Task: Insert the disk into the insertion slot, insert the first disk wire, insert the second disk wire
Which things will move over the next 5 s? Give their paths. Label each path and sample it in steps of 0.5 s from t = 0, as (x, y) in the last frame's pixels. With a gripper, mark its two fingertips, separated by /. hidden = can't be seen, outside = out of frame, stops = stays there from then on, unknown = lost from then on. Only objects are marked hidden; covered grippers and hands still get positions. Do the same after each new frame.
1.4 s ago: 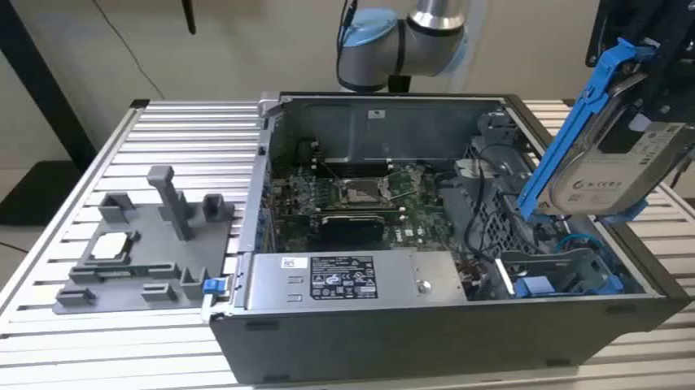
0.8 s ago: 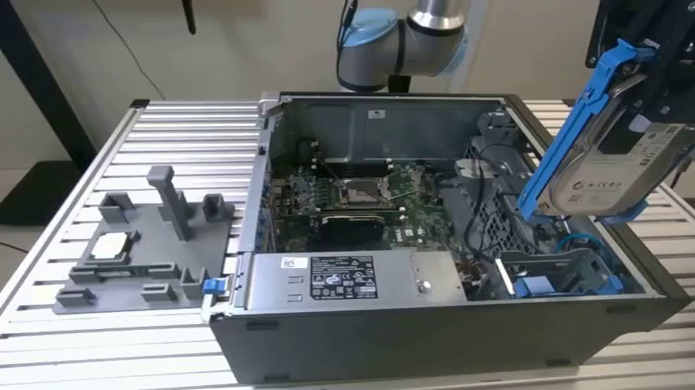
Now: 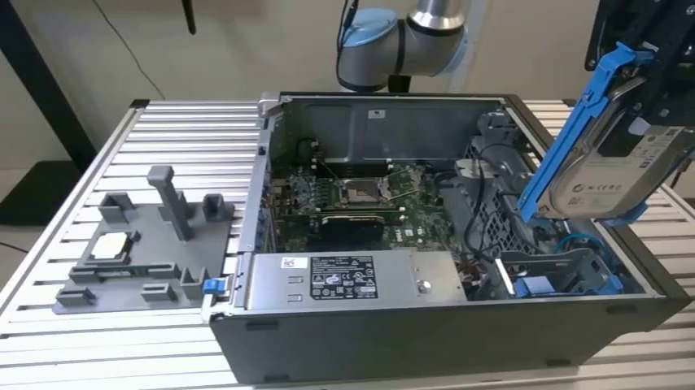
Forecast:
hard disk in blue caddy: (619, 145) (617, 150) (615, 155) (613, 160) (612, 161) (612, 163) (610, 166) (609, 169) (607, 172) stops
gripper: (601, 144)/(601, 144) (599, 148)/(599, 148) (596, 154)/(596, 154) (593, 160)/(593, 160) (592, 162)/(592, 162) (591, 163)/(591, 163) (590, 163)/(590, 163) (590, 164)/(590, 164) (588, 169)/(588, 169) (586, 174)/(586, 174) (585, 178)/(585, 178)

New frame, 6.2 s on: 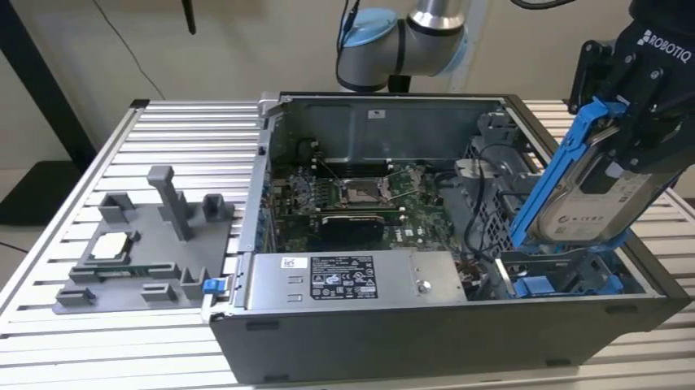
hard disk in blue caddy: (603, 181) (600, 186) (597, 191) (595, 196) (592, 202) (590, 205) (589, 207) (587, 210) (586, 213) (585, 215) (582, 220)
gripper: (583, 181)/(583, 181) (581, 184)/(581, 184) (578, 190)/(578, 190) (576, 197)/(576, 197) (575, 201)/(575, 201) (574, 205)/(574, 205) (573, 207)/(573, 207) (572, 209)/(572, 209) (570, 211)/(570, 211) (568, 214)/(568, 214) (564, 219)/(564, 219)

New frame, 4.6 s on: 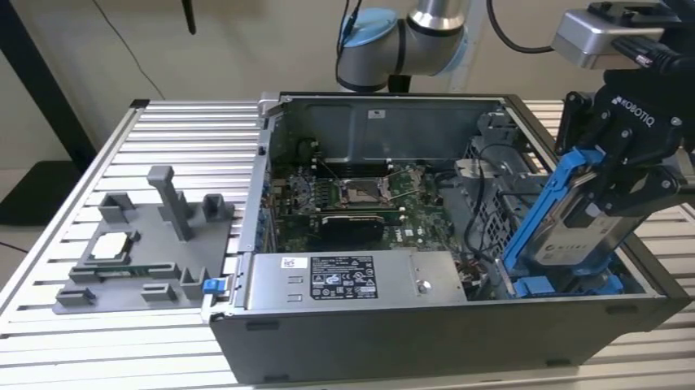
hard disk in blue caddy: (584, 216) (581, 221) (578, 226) (575, 230) (567, 245) (540, 294) stops
gripper: (567, 215)/(567, 215) (563, 220)/(563, 220) (559, 226)/(559, 226) (556, 231)/(556, 231) (556, 231)/(556, 231) (542, 193)/(587, 258) (546, 186)/(593, 251) (551, 177)/(601, 242) (551, 176)/(601, 242) (550, 175)/(599, 239) (546, 171)/(594, 234)

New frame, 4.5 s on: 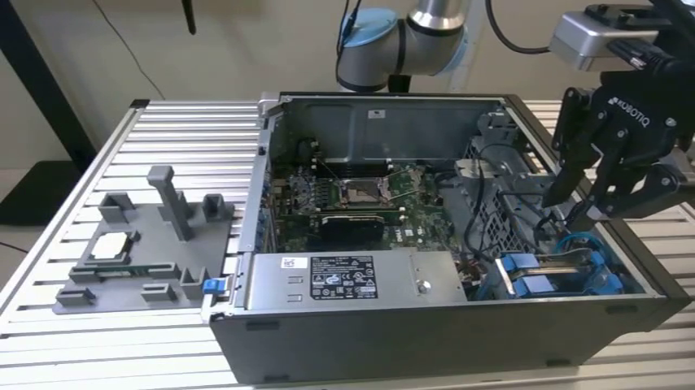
gripper: (550, 175)/(599, 239) (546, 171)/(594, 234) (540, 167)/(586, 228) (540, 166)/(586, 226) (542, 165)/(590, 225) (543, 165)/(591, 223) (537, 168)/(583, 226) (550, 201)/(550, 201) stops

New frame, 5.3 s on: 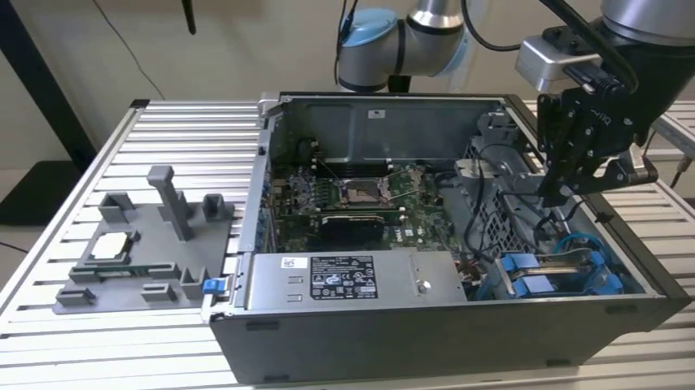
gripper: (550, 198)/(550, 198) (550, 200)/(550, 200) (554, 204)/(554, 204) (562, 211)/(562, 211) (568, 217)/(568, 217) (565, 220)/(565, 220) (562, 221)/(562, 221) (559, 221)/(559, 221) stops

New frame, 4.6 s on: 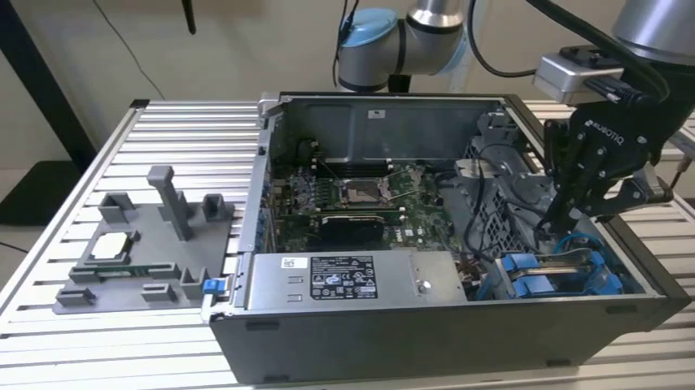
black disk wire: (520, 206) (520, 206) (519, 206) (519, 206) (518, 206) (520, 205) (522, 204) (525, 203) (528, 203) (531, 204) (534, 204)
gripper: (558, 224)/(558, 224) (557, 226)/(557, 226) (556, 229)/(556, 229) (557, 228)/(557, 228) (554, 223)/(554, 223) (552, 219)/(552, 219) (554, 217)/(554, 217) (559, 220)/(559, 220) (565, 229)/(565, 229) (568, 236)/(568, 236) (566, 239)/(566, 239)

